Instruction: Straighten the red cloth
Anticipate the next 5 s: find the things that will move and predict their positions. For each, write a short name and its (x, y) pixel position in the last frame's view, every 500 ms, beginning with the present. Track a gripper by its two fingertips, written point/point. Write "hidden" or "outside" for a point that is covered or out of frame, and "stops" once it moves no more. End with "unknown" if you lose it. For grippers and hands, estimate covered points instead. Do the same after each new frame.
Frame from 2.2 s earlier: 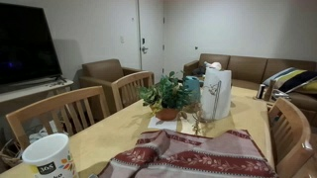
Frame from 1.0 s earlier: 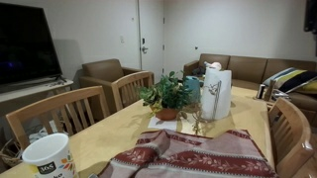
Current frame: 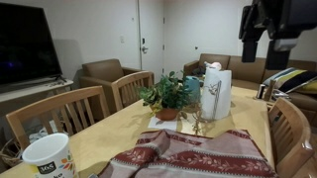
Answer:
gripper: (246, 62)/(271, 69) (195, 88)/(208, 104) (189, 105)/(198, 124) (188, 109)/(197, 129) (170, 130)/(174, 149) (154, 139)/(154, 152) (153, 140)/(153, 152) (153, 154)/(153, 155) (142, 150)/(142, 150) (138, 150)/(138, 150) (139, 153)/(139, 153)

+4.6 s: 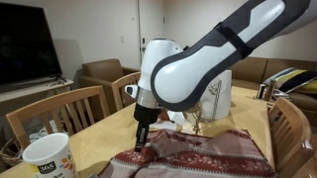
gripper: (138, 150)/(138, 150) (139, 154)/(139, 155) (137, 153)/(137, 153) (133, 154)/(133, 155) (132, 156)/(132, 156) (131, 155)/(131, 155) (131, 155)/(131, 155) (134, 159)/(134, 159) (134, 159)/(134, 159) (133, 159)/(133, 160) (129, 161)/(129, 161)

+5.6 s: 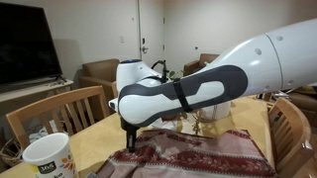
gripper: (132, 151)/(132, 151) (133, 150)/(133, 151) (133, 151)/(133, 151) (130, 150)/(130, 150) (126, 145)/(126, 145) (123, 139)/(123, 140) (123, 139)/(123, 139) (125, 135)/(125, 135) (127, 132)/(127, 132) (135, 128)/(135, 129) (141, 133)/(141, 133)

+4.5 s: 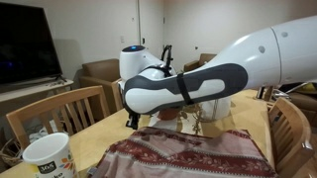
gripper: (135, 128)/(135, 129) (141, 134)/(141, 134) (143, 138)/(143, 138) (139, 138)/(139, 138) (137, 136)/(137, 136) (140, 131)/(140, 131) (143, 129)/(143, 129) (138, 133)/(138, 133) (126, 139)/(126, 139) (127, 137)/(127, 137) (129, 140)/(129, 140)

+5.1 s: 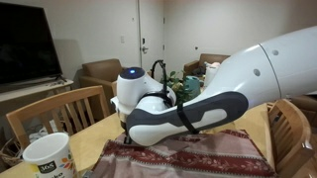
gripper: (130, 140)/(130, 140) (137, 135)/(137, 135) (138, 134)/(138, 134) (138, 134)/(138, 135) (138, 134)/(138, 135) (140, 132)/(140, 132) (142, 129)/(142, 129) (140, 130)/(140, 131) (139, 134)/(139, 134) (140, 133)/(140, 133) (145, 129)/(145, 129)

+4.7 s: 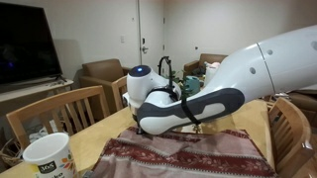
gripper: (142, 131)/(142, 131) (147, 128)/(146, 128) (146, 126)/(146, 128) (140, 111)/(139, 122) (133, 114)/(130, 131) (128, 123)/(126, 135) (129, 120)/(128, 125) (129, 121)/(129, 121) (135, 111)/(135, 111) (152, 116)/(152, 116) (162, 125)/(162, 125)

